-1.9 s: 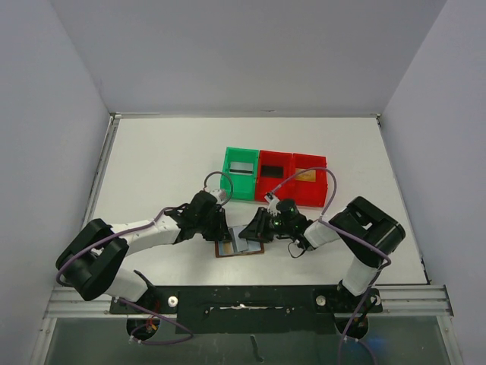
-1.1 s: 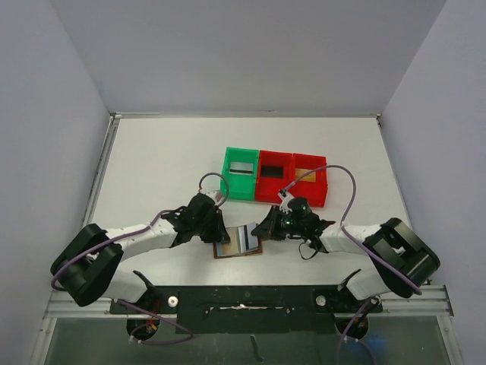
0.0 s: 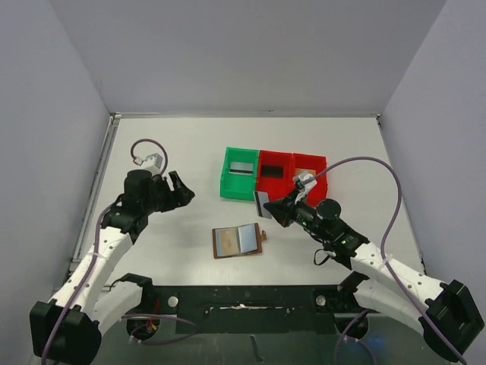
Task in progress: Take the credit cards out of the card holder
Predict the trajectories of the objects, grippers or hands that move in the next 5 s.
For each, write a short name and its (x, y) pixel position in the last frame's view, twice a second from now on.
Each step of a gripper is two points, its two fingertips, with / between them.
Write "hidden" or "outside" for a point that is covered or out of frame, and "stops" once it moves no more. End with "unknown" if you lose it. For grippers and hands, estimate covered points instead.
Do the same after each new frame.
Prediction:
silver card with black stripe: (264, 205) (260, 185) (250, 166) (243, 161) (244, 164) (247, 168) (252, 165) (248, 159) (248, 160) (248, 163) hidden
left gripper: (194, 195)/(185, 204) (172, 187)/(174, 200) (164, 186)/(170, 201) stops
right gripper: (264, 205)/(267, 208) (262, 187)/(265, 191) (253, 167)/(255, 171) (244, 158)/(247, 162) (244, 161)/(247, 164) (247, 164)/(250, 168) (252, 161)/(255, 164) (248, 155)/(251, 159) (244, 157)/(247, 160) (243, 162)/(247, 165) (241, 167)/(245, 170)

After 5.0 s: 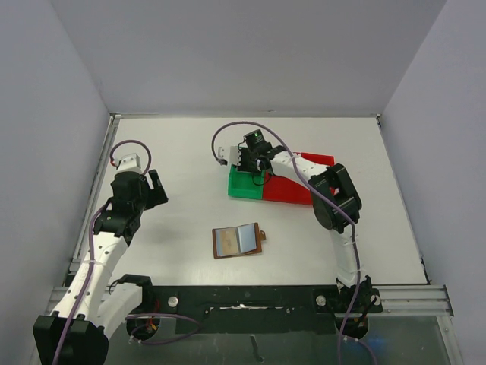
right gripper: (241, 167)/(245, 170) (240, 169)/(246, 173) (238, 168)/(249, 174) (240, 144)/(252, 160) (244, 156)/(250, 161) (242, 164)/(251, 167) (239, 170)/(250, 173) (237, 169)/(249, 172) (236, 169)/(247, 172) (233, 181)/(245, 183) (230, 186)/(243, 185)

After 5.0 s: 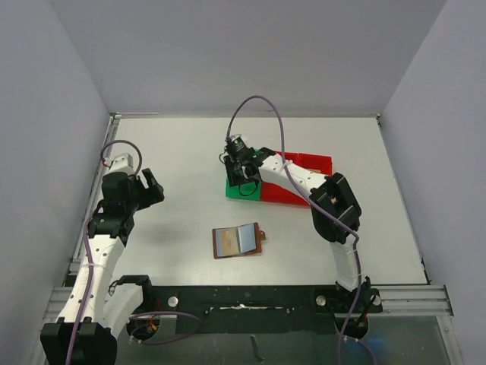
left gripper: (159, 185)/(164, 199) (166, 189)/(166, 203) (173, 192)/(167, 206) (177, 195)/(169, 208) (186, 202)/(176, 213) (206, 221)/(198, 229) (217, 229)/(209, 235) (208, 223)/(200, 233) (205, 221)/(196, 233) (208, 223)/(199, 234) (216, 225)/(207, 234)
right gripper: (230, 184)/(243, 183) (229, 203)/(238, 206) (228, 223)/(233, 230) (221, 236)/(224, 245) (225, 236)/(229, 244) (229, 235)/(235, 243) (236, 236)/(242, 244) (227, 233)/(231, 244) (222, 232)/(224, 244) (225, 232)/(227, 243) (227, 231)/(231, 240)

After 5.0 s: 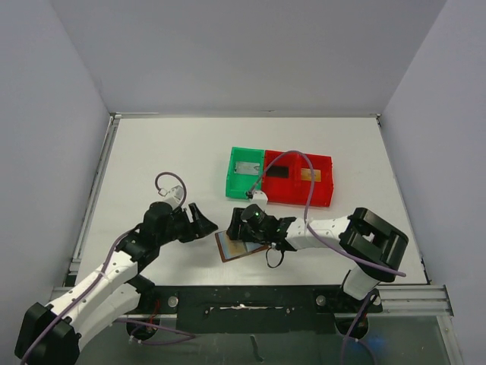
left gripper: (217, 226)/(208, 234) (207, 221)/(198, 232) (203, 219)/(193, 232) (215, 227)/(205, 236) (222, 239)/(215, 244) (226, 242)/(221, 245) (232, 241)/(225, 244) (241, 236)/(233, 239) (250, 224)/(238, 228) (242, 222)/(229, 228) (242, 229)/(230, 235)
right gripper: (228, 231)/(232, 240) (220, 234)/(224, 243) (220, 235)/(224, 245) (224, 232)/(229, 240) (224, 229)/(233, 236) (223, 228)/(232, 235) (227, 223)/(237, 231) (242, 220)/(253, 230) (266, 223)/(277, 232) (259, 229)/(269, 233) (254, 232)/(262, 236)

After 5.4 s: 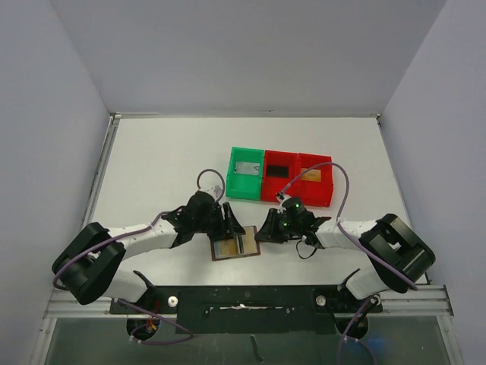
left gripper: (245, 232)/(233, 238) (245, 232)/(234, 238) (245, 232)/(234, 238) (246, 233)/(236, 238) (244, 236)/(235, 240) stops

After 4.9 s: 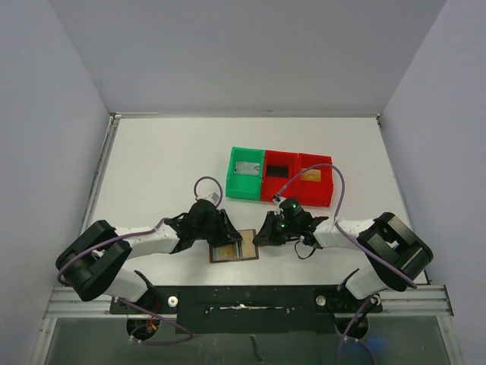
brown leather card holder: (234, 246) (234, 246) (236, 248) (237, 250) (238, 250) (239, 249) (239, 249) (242, 249) (243, 249) stops
gold card: (226, 246) (226, 246) (227, 249) (229, 252) (230, 252) (232, 251) (234, 250) (236, 249) (239, 248) (241, 247) (243, 246)
left gripper: (242, 238)/(233, 243) (242, 238)/(234, 243) (238, 242)/(231, 246) (237, 243)/(229, 246) (236, 242)/(229, 246) (236, 240)/(227, 245) (230, 240)/(220, 246) (230, 243)/(223, 248) (230, 243)/(225, 247) (233, 244)/(227, 248) (237, 246)/(230, 249)
right gripper: (253, 241)/(260, 245) (253, 241)/(260, 245) (254, 241)/(260, 245) (255, 241)/(261, 245) (256, 239)/(262, 243) (250, 234)/(257, 237) (236, 243)/(243, 246) (238, 244)/(244, 247) (244, 244)/(249, 247) (247, 243)/(251, 246) (249, 242)/(254, 245)

